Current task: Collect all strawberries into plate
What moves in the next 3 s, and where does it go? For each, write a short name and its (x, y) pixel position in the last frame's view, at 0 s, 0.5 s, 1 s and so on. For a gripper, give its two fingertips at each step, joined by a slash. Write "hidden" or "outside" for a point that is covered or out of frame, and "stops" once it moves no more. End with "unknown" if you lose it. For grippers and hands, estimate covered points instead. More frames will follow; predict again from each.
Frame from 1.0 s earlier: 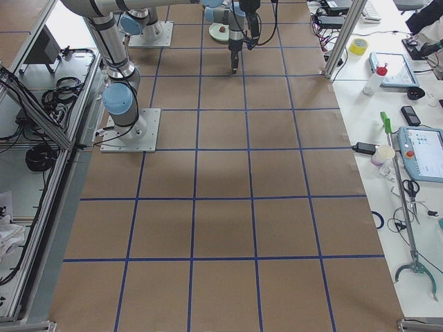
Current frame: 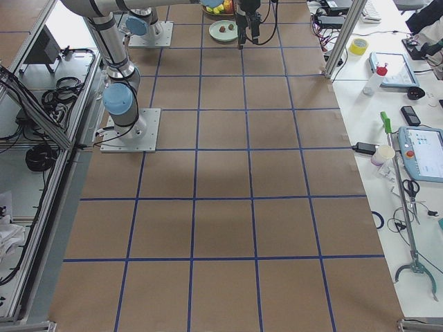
red strawberry: (240, 47) (236, 31) (231, 27) (233, 28) (236, 29) stops
robot's left gripper: (238, 49)/(239, 52) (234, 24)/(235, 28) (229, 24)/(229, 28) (231, 14)/(233, 22) outside outside outside

